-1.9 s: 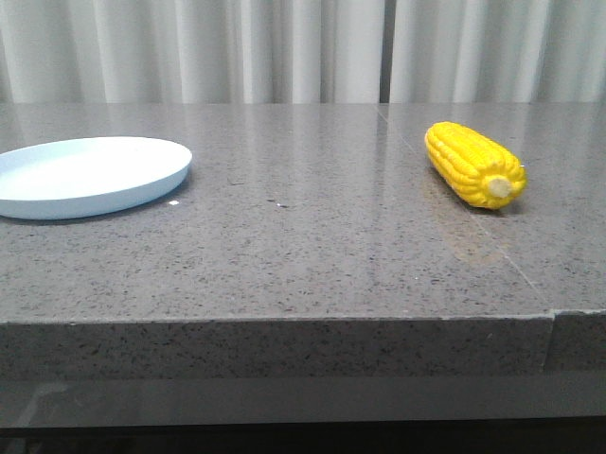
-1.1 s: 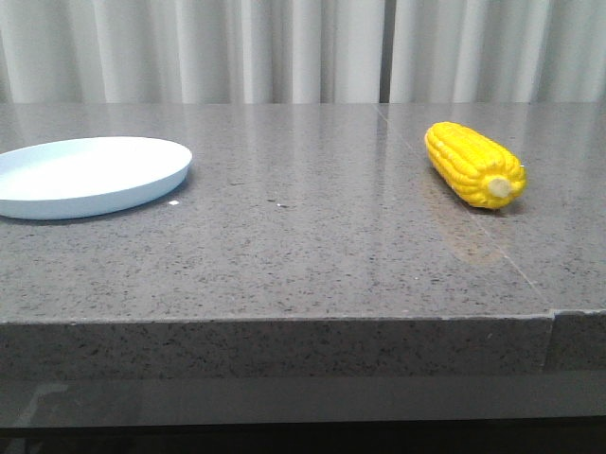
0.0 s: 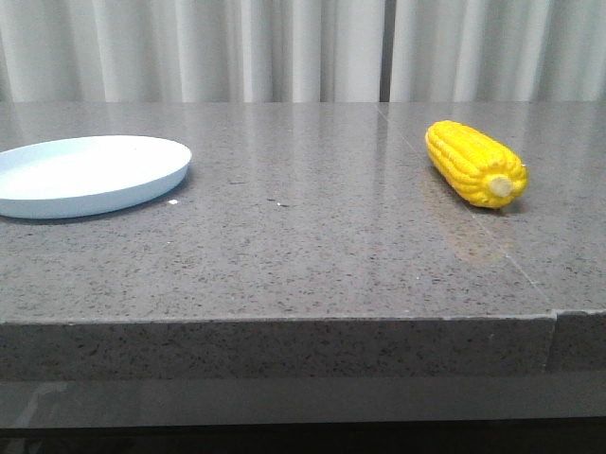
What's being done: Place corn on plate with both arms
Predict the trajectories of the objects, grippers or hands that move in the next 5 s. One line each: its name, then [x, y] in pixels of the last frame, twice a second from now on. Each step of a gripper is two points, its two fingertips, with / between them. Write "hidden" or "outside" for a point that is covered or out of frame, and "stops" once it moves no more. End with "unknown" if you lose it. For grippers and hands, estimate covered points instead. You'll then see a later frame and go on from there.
light blue plate: [81, 177] [81, 177] [81, 177] [81, 177] [81, 177] [81, 177] [85, 175] [104, 165] [182, 118] [266, 164] [283, 179]
robot's left gripper: outside outside outside outside outside outside/[12, 118] outside/[20, 150] outside/[4, 143] [108, 25]/[110, 24] [198, 104]/[201, 103] [146, 44]/[172, 40]

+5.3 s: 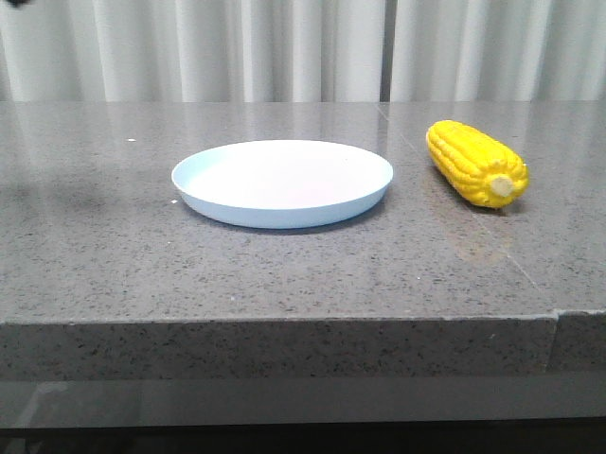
yellow corn cob: [476, 165] [476, 165] [476, 165] [476, 165] [476, 165] [476, 165] [481, 158] [392, 86] [312, 148] [293, 160] [285, 162]
robot's right gripper: outside outside outside outside [514, 55]/[590, 72] [436, 144]/[499, 155] [450, 146]/[490, 153] [377, 52]/[416, 71] [289, 133]/[327, 152] [275, 100]/[339, 136] outside

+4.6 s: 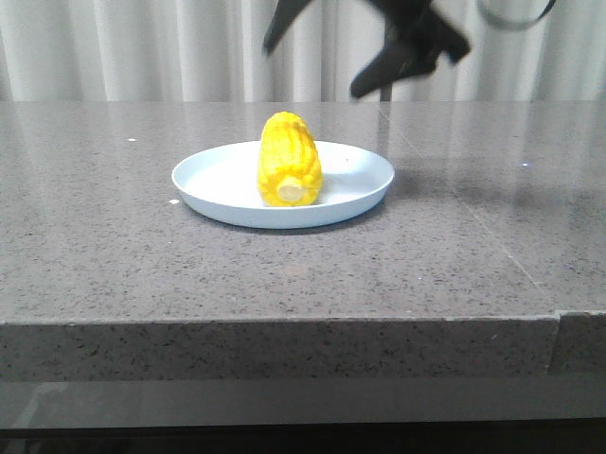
robot's right gripper: [284, 54]/[349, 95] outside outside outside outside outside outside outside outside outside outside

